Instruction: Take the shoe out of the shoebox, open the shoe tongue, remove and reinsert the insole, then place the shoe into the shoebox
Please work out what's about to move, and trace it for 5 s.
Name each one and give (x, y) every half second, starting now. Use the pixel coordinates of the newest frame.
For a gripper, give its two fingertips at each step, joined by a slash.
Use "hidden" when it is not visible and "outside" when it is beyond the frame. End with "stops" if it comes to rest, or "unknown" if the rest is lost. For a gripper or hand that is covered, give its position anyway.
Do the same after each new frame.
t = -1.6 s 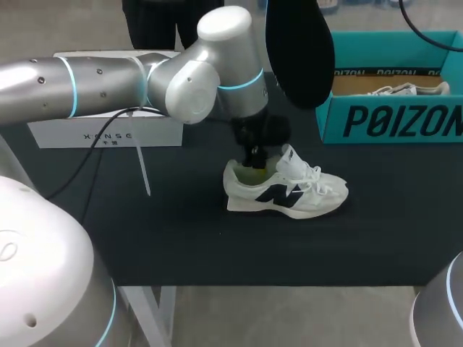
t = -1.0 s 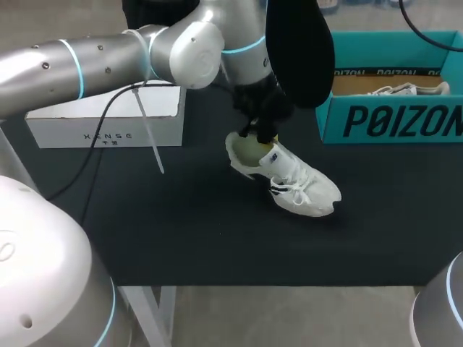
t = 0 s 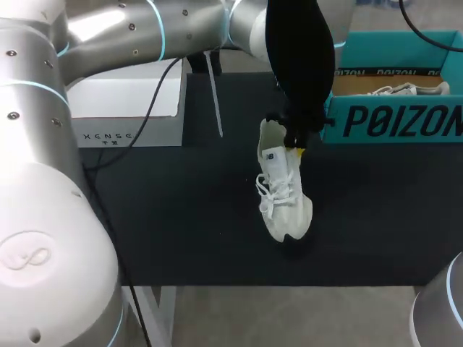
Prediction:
white sneaker: (284, 181) (282, 188) (280, 194) (279, 198) stops
robot's left gripper: (292, 156)/(291, 156) (293, 173)/(292, 173) (299, 179)/(293, 178) (322, 145)/(289, 146) (303, 112)/(268, 123) (296, 110)/(264, 130) (296, 106)/(265, 128) (274, 109)/(251, 135) (268, 99)/(261, 129) (275, 83)/(270, 112) (279, 73)/(274, 102)

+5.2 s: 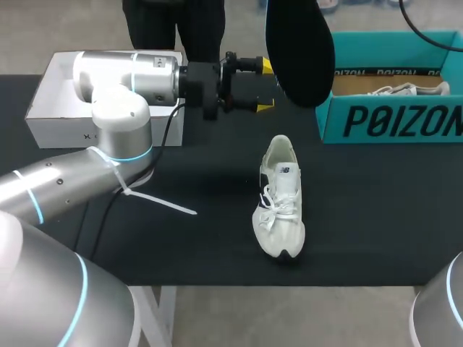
black and blue insole: (297, 20) (297, 20) (321, 51) (345, 82) (340, 94) (317, 93) (303, 92) (293, 89) (287, 89) stops
robot's left gripper: (279, 72)/(274, 102) (278, 73)/(273, 102) (279, 72)/(273, 102) (278, 72)/(273, 102) (278, 72)/(273, 102) (278, 72)/(273, 102) (284, 74)/(278, 101) (288, 76)/(281, 103) (285, 80)/(279, 104) (281, 90)/(280, 96) (280, 93)/(280, 94)
robot's right gripper: outside outside outside (368, 58)/(368, 58) (344, 75)/(345, 75) (319, 73)/(319, 73) (311, 70)/(311, 71) (296, 69)/(297, 69) (290, 67)/(290, 67) (292, 71)/(292, 71) (293, 73)/(294, 73)

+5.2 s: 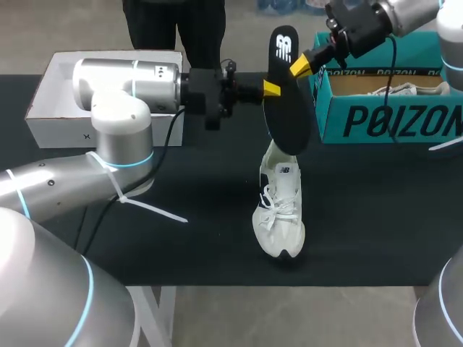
black and blue insole: (286, 93) (284, 96) (278, 98) (278, 99) (278, 100) (279, 101) (278, 100) (275, 96) (274, 90) (276, 79) (276, 78)
robot's left gripper: (279, 93)/(279, 94) (277, 92)/(277, 94) (271, 95)/(271, 96) (271, 95)/(271, 96) (272, 95)/(272, 97) (273, 96)/(273, 97) (272, 98)/(272, 99) (270, 94)/(270, 96) (268, 88)/(268, 90) (271, 81)/(271, 83) (271, 81)/(271, 83)
robot's right gripper: (292, 73)/(292, 74) (299, 58)/(307, 73) (335, 39)/(347, 49) (327, 27)/(350, 20) (308, 36)/(341, 18) stops

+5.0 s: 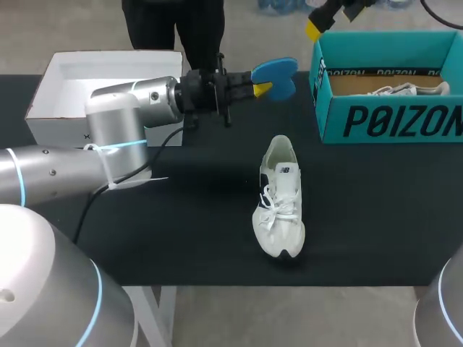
black and blue insole: (276, 78) (276, 75) (270, 68) (270, 70) (271, 75) (271, 78) (270, 75) stops
robot's left gripper: (271, 81)/(271, 83) (271, 79)/(271, 81) (267, 75)/(267, 76) (265, 76)/(265, 77) (266, 76)/(266, 76) (265, 77)/(264, 76) (264, 70)/(263, 70) stops
robot's right gripper: (311, 38)/(344, 20) (311, 38)/(344, 20) (310, 38)/(344, 20) (310, 38)/(344, 20) (310, 38)/(344, 20) (310, 38)/(344, 20) (310, 38)/(344, 20) (305, 38)/(343, 20) (259, 57)/(302, 41) stops

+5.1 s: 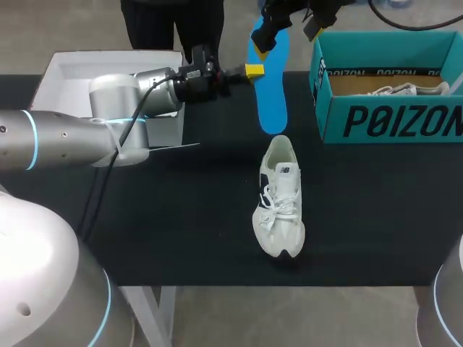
black and blue insole: (270, 72) (271, 68) (274, 80) (277, 75) (277, 79) (272, 95) (272, 100) (269, 111) (267, 116) (265, 111) (261, 102)
robot's left gripper: (264, 71)/(263, 70) (264, 66)/(264, 66) (266, 87)/(265, 88) (266, 85)/(265, 86) (268, 83)/(268, 84) (265, 97)/(264, 98) (265, 97)/(264, 99) (269, 97)/(269, 98) (261, 109)/(261, 110) (261, 112)/(260, 113) (254, 101)/(254, 101)

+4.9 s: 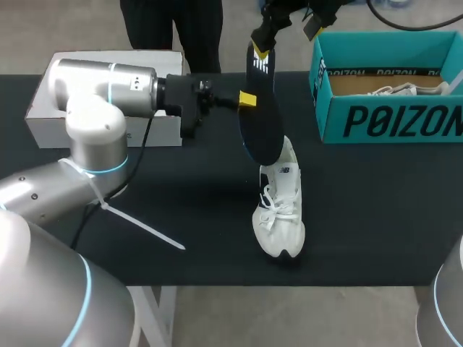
black and blue insole: (261, 103) (260, 96) (260, 90) stops
robot's left gripper: (255, 102)/(255, 103) (255, 95)/(255, 95) (255, 89)/(254, 90) stops
robot's right gripper: (260, 56)/(304, 39) (260, 56)/(304, 39) (260, 56)/(303, 39) (263, 52)/(306, 38) (291, 70)/(324, 69) (293, 90)/(310, 93) (293, 91)/(303, 94) (288, 91)/(297, 93) (274, 94)/(280, 97) (265, 97)/(270, 100) (264, 100)/(266, 101)

